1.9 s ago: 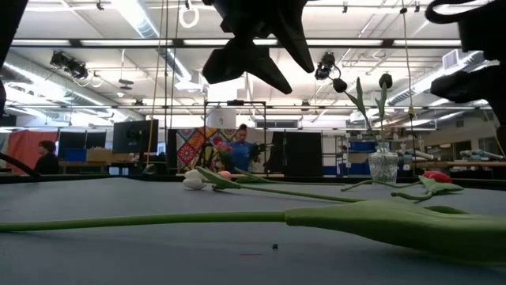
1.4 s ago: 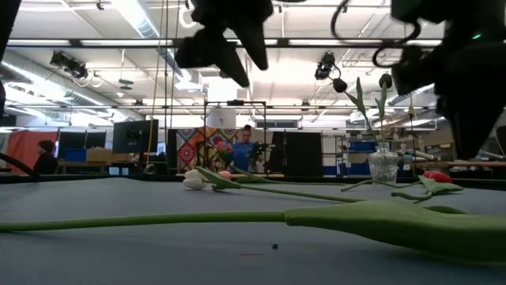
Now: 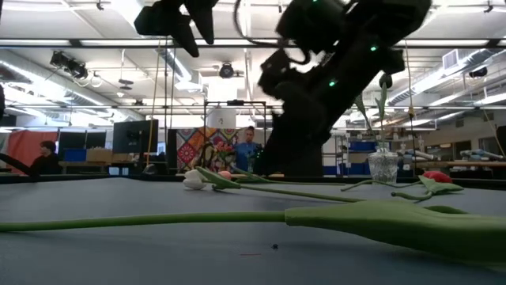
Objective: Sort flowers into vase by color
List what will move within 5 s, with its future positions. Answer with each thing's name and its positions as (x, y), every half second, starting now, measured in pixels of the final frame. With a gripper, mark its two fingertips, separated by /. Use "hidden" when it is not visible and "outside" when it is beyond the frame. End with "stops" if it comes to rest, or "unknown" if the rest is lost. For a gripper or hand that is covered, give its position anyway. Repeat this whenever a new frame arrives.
white tulip: (265, 187) (261, 184) (266, 141) (296, 52) (324, 24) (340, 19) hidden (311, 49) (332, 55) (361, 66) (371, 78)
robot's left gripper: (198, 58)/(212, 46) (195, 60)/(209, 49) (194, 55)/(208, 45) (246, 35)/(258, 22) outside outside outside outside (278, 37)/(287, 26) (274, 50)/(281, 37) (260, 66)/(264, 56)
robot's right gripper: (260, 167)/(268, 169) (267, 191)/(271, 191) (275, 124)/(275, 124) (295, 49)/(295, 49) outside outside outside outside (322, 28)/(323, 29) (359, 46)/(360, 46) (371, 56)/(372, 56)

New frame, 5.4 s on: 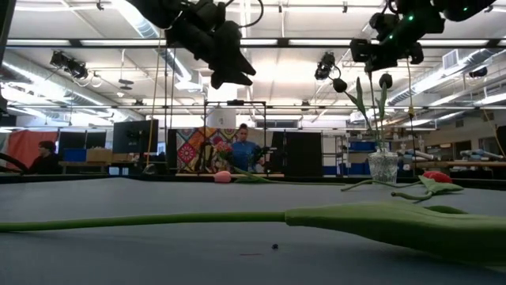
white tulip: (372, 87) (379, 84) (379, 95) (377, 106) (371, 114) stops
pink tulip: (275, 179) (275, 179) (275, 179) (275, 179) (275, 179) (275, 179) (275, 179) (275, 179) (307, 139) (361, 72) (391, 28)
robot's left gripper: (253, 84)/(256, 74) (246, 85)/(249, 76) (244, 85)/(246, 77) (242, 87)/(246, 80) (252, 124)/(256, 118) (271, 152)/(274, 150) (266, 177)/(264, 179) (263, 184)/(262, 185) (279, 148)/(278, 148) (340, 60)/(339, 61) (358, 38)/(357, 39)
robot's right gripper: (367, 71)/(368, 71) (375, 65)/(376, 65) (374, 71)/(375, 71) (371, 102)/(381, 104) (372, 91)/(386, 98) (363, 76)/(377, 85) (365, 75)/(378, 84) (364, 73)/(377, 83) (363, 58)/(374, 71) (359, 41)/(367, 58) (369, 15)/(373, 34)

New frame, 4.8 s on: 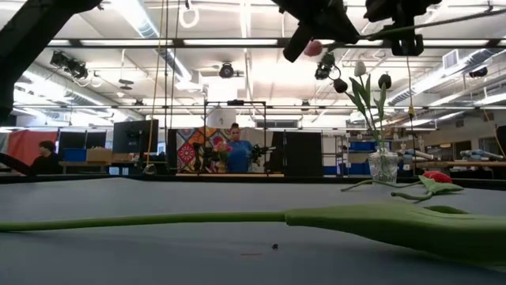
pink tulip: (394, 32) (387, 22) (372, 25) (376, 41) (381, 55) (383, 68) (379, 85) (376, 101) (370, 112) (363, 116) (361, 116)
robot's left gripper: (357, 39)/(356, 41) (366, 26)/(365, 28) (366, 27)/(365, 30) (310, 25)/(311, 15) (303, 35)/(304, 27) (314, 78)/(315, 68) (309, 88)/(310, 78) (300, 94)/(301, 84) (295, 96)/(297, 86) (309, 104)/(313, 94) (312, 107)/(319, 97)
robot's right gripper: (367, 16)/(372, 38) (368, 24)/(371, 37) (369, 36)/(370, 37) (371, 52)/(371, 52) (377, 41)/(377, 41) (385, 65)/(385, 65) (376, 77)/(376, 77) (375, 90)/(379, 91) (372, 93)/(384, 99) (392, 102)/(408, 109) (404, 137)/(424, 145)

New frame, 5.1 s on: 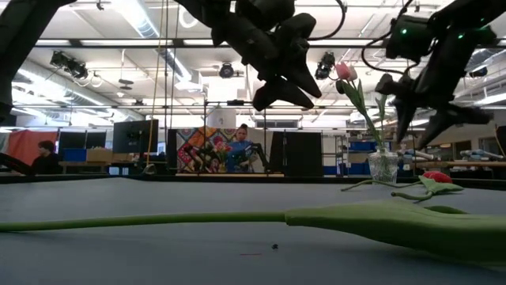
pink tulip: (361, 116) (361, 116) (361, 116) (361, 116) (361, 116) (361, 113) (358, 84) (365, 45) (383, 48) (343, 107) (308, 168)
robot's left gripper: (313, 107)/(320, 97) (293, 122)/(300, 115) (310, 102)/(316, 96) (304, 91)/(308, 86) (295, 96)/(299, 92) (293, 98)/(296, 95) (292, 99)/(296, 95) (310, 78)/(312, 71) (348, 41)/(353, 23) (304, 55)/(312, 37) (271, 73)/(277, 50)
robot's right gripper: (398, 141)/(418, 149) (388, 157)/(409, 163) (363, 96)/(374, 104) (350, 64)/(359, 64) (343, 78)/(352, 77) (345, 87)/(349, 86) (345, 53)/(346, 53) (356, 7)/(356, 8) (366, 19)/(366, 19) (341, 80)/(341, 81) (329, 98)/(334, 105)

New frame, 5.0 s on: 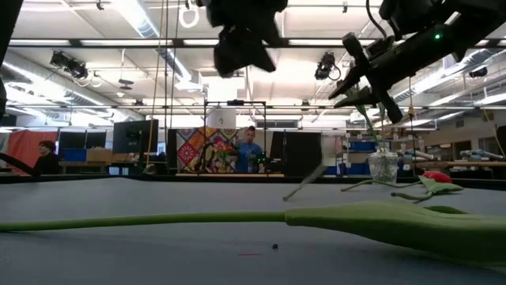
pink tulip: (308, 168) (313, 185) stops
white tulip: (316, 225) (316, 225) (310, 233) (311, 221) (309, 167) (305, 105) (303, 61) (303, 28) (304, 25) (304, 27) (352, 36)
robot's left gripper: (271, 73)/(277, 50) (262, 99)/(250, 70) (242, 215)/(229, 212) (253, 191)/(239, 175) (215, 240)/(197, 241) (294, 131)/(294, 131) (316, 40)/(316, 40) (308, 23)/(308, 23) (317, 18)/(317, 18) (317, 19)/(317, 18) (306, 56)/(311, 42)
robot's right gripper: (329, 98)/(334, 105) (331, 61)/(340, 84) (332, 57)/(340, 79) (332, 55)/(339, 78) (334, 61)/(341, 84) (344, 6)/(343, 29) outside/(362, 16) outside/(364, 17) (330, 8)/(331, 27) (312, 9)/(313, 16) (342, 52)/(342, 53)

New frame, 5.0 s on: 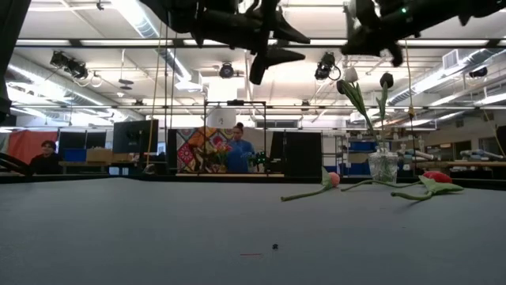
pink tulip: (313, 185) (313, 185) (313, 185) (313, 185) (313, 185) (313, 185) (313, 185) (312, 188) (312, 188) (288, 188) (288, 186)
white tulip: (352, 36) (383, 67) (384, 79) (379, 103) (379, 112) (383, 111) (386, 110) stops
red tulip: (394, 181) (394, 181) (394, 181) (394, 181) (394, 181) (394, 181) (394, 181) (384, 182) (386, 180) (406, 182) (394, 95)
robot's left gripper: (306, 56)/(311, 42) (297, 68)/(302, 53) (289, 80)/(294, 67) (285, 88)/(290, 77) (302, 105)/(307, 93) (355, 139)/(363, 131) (363, 174)/(370, 173) (361, 185)/(368, 184) (365, 193)/(371, 192) (352, 186)/(352, 185) (347, 98)/(347, 98)
robot's right gripper: (342, 52)/(342, 53) (378, 65)/(379, 65) (378, 72)/(380, 72) (371, 95)/(376, 95) (375, 103)/(391, 110) (391, 82)/(407, 90) (397, 68)/(412, 78) (402, 61)/(416, 71) (405, 63)/(418, 73) (409, 56)/(420, 66) (412, 41)/(419, 55)

